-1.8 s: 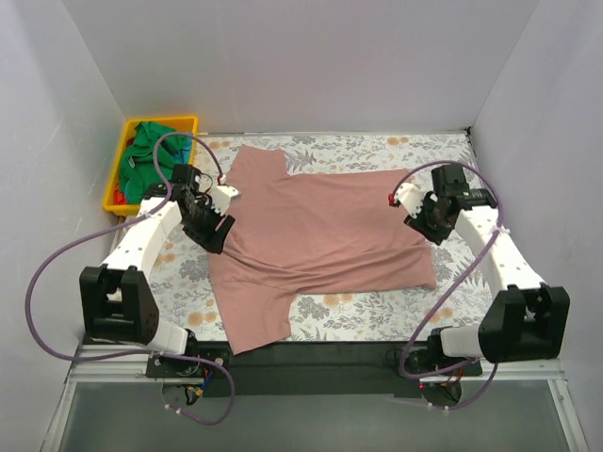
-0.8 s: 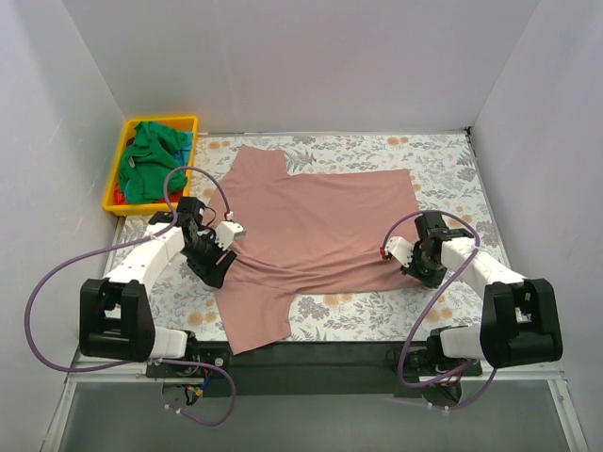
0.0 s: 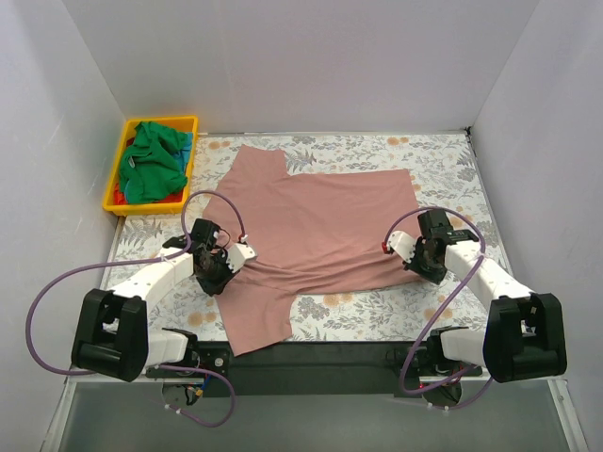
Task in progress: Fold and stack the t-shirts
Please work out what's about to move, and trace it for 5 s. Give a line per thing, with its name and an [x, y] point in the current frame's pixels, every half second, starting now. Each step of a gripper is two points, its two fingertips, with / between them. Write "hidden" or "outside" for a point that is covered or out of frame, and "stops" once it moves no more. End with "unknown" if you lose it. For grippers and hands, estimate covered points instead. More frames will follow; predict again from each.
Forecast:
pink t-shirt: [308, 237] [310, 205] [288, 126] [284, 192] [294, 243] [303, 173] [301, 162] [316, 195] [328, 109] [318, 158] [315, 194]
robot's left gripper: [221, 291]/[222, 293] [212, 197]/[214, 198] [183, 82]/[186, 83] [191, 100]/[193, 100] [213, 178]/[215, 178] [182, 102]/[184, 103] [131, 102]/[134, 103] [176, 90]/[179, 90] [189, 25]/[192, 26] [215, 138]/[217, 138] [224, 221]/[228, 223]
robot's right gripper: [432, 277]/[432, 277] [450, 208]/[450, 208] [472, 122]/[472, 122] [434, 191]/[434, 191] [403, 241]/[403, 241] [453, 134]/[453, 134] [541, 111]/[541, 111] [492, 99]/[492, 99] [499, 46]/[499, 46] [454, 145]/[454, 145] [438, 225]/[438, 225]

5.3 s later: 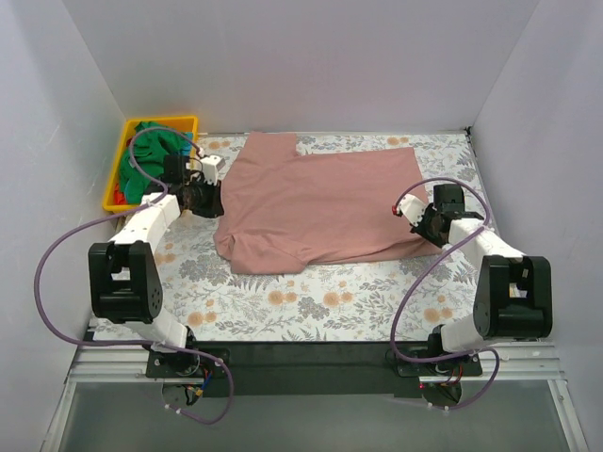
pink t-shirt: [318, 205] [318, 205] [318, 205] [319, 205] [319, 210] [319, 222] [319, 224] [320, 233] [320, 239] [320, 239] [320, 248]
robot's left gripper: [222, 212]/[225, 212] [218, 245]/[229, 252] [226, 268]/[238, 277] [236, 259]/[237, 260] [222, 275]/[223, 277] [220, 287]/[224, 298] [244, 260]/[249, 268] [233, 279]/[238, 286] [235, 263]/[240, 269] [234, 261]/[241, 266] [230, 268]/[237, 274]
robot's right gripper: [435, 235]/[435, 235] [435, 231]/[435, 231] [435, 233]/[435, 233] [438, 232]/[438, 232] [448, 253]/[448, 253] [449, 285]/[455, 264] [432, 253]/[436, 246] [434, 276]/[437, 272] [432, 250]/[435, 245] [420, 267]/[423, 265] [425, 265]/[429, 259]

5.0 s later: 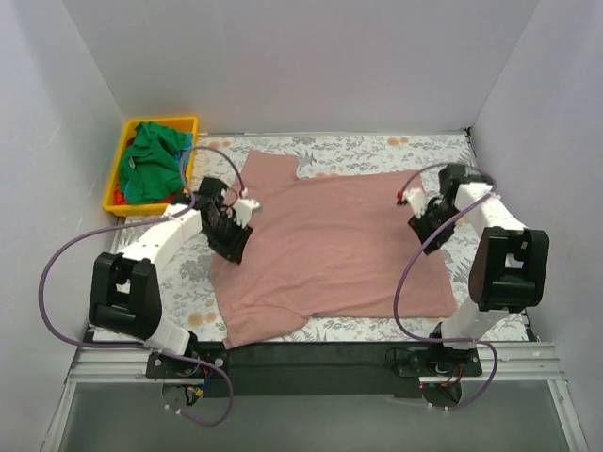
pink t-shirt: [320, 249] [320, 249] [320, 249] [320, 249] [320, 249] [320, 249] [320, 246] [321, 246] [321, 249] [323, 255] [324, 263]
robot's left gripper: [233, 257]/[240, 262] [244, 150]/[260, 152] [235, 155]/[251, 155] [236, 159]/[252, 161] [247, 158]/[253, 159] [251, 157]/[253, 157] [250, 150]/[251, 150] [244, 146]/[246, 147] [238, 161]/[239, 161] [232, 180]/[234, 180] [230, 213]/[232, 214]
robot's right gripper: [425, 254]/[430, 248] [423, 167]/[431, 164] [417, 167]/[428, 165] [411, 172]/[423, 169] [413, 170]/[413, 170] [412, 169]/[412, 169] [416, 160]/[416, 160] [419, 162]/[419, 162] [426, 172]/[426, 172] [430, 180]/[430, 180] [429, 192]/[429, 192]

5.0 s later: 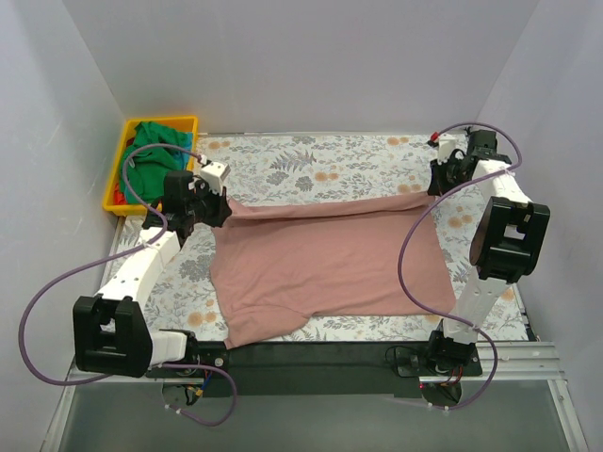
pink t-shirt: [324, 263] [325, 266] [325, 266] [325, 266] [325, 266] [325, 266] [325, 266] [325, 266] [325, 266] [325, 266] [325, 248]
robot's left gripper: [230, 210]/[232, 211] [229, 239]/[231, 239] [230, 253]/[238, 258] [242, 227]/[252, 231] [257, 231]/[267, 235] [270, 232]/[272, 233] [279, 263]/[285, 271] [256, 244]/[265, 250] [238, 261]/[248, 266] [239, 233]/[249, 237] [241, 226]/[251, 228]
robot's right gripper: [429, 192]/[429, 192] [428, 202]/[428, 202] [426, 221]/[434, 216] [429, 213]/[432, 211] [426, 220]/[429, 219] [426, 221]/[429, 219] [427, 221]/[429, 220] [427, 221]/[429, 219] [434, 230]/[435, 229] [426, 212]/[426, 212] [418, 212]/[419, 212]

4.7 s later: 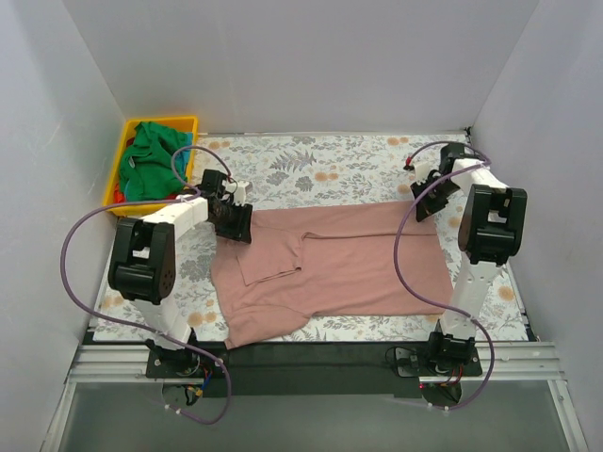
pink t-shirt: [325, 266] [325, 236] [326, 218] [326, 218] [326, 218] [326, 218] [328, 221] [331, 224] [331, 215] stops
robot's left gripper: [240, 239]/[251, 241] [238, 194]/[250, 195] [233, 203]/[245, 207] [245, 278]/[254, 290] [243, 285]/[252, 299] [245, 293]/[247, 296] [242, 293]/[243, 295] [246, 266]/[247, 268] [250, 216]/[251, 218] [252, 199]/[253, 201] [248, 194]/[249, 195]
robot's right gripper: [417, 220]/[418, 220] [417, 185]/[421, 183] [423, 199]/[428, 194] [422, 255]/[426, 251] [429, 266]/[434, 259] [438, 258]/[438, 258] [442, 255]/[442, 255] [451, 243]/[451, 243] [445, 225]/[445, 225] [442, 215]/[442, 215] [440, 206]/[440, 206]

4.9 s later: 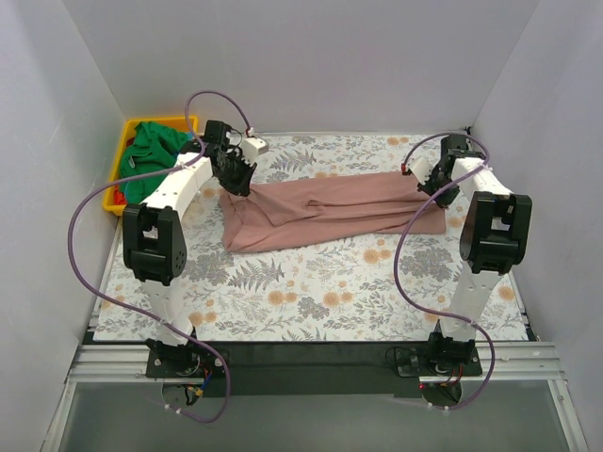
pink t-shirt: [330, 210] [330, 210] [330, 210] [330, 210] [330, 210] [331, 210] [332, 213] [333, 224] [333, 230] [330, 229] [324, 227]
robot's left gripper: [248, 193]/[249, 195] [241, 190]/[247, 195] [221, 217]/[235, 222] [226, 233]/[243, 236] [231, 238]/[245, 240] [237, 245]/[238, 245] [220, 233]/[221, 233] [215, 267]/[220, 268] [219, 236]/[228, 238] [231, 253]/[238, 253] [230, 182]/[240, 183]
robot's right gripper: [441, 206]/[441, 206] [435, 203]/[438, 199] [452, 215]/[462, 210] [434, 229]/[443, 228] [436, 227]/[439, 227] [438, 228]/[438, 228] [449, 226]/[449, 226] [444, 252]/[451, 249] [439, 226]/[442, 224] [421, 239]/[423, 238] [396, 287]/[398, 283]

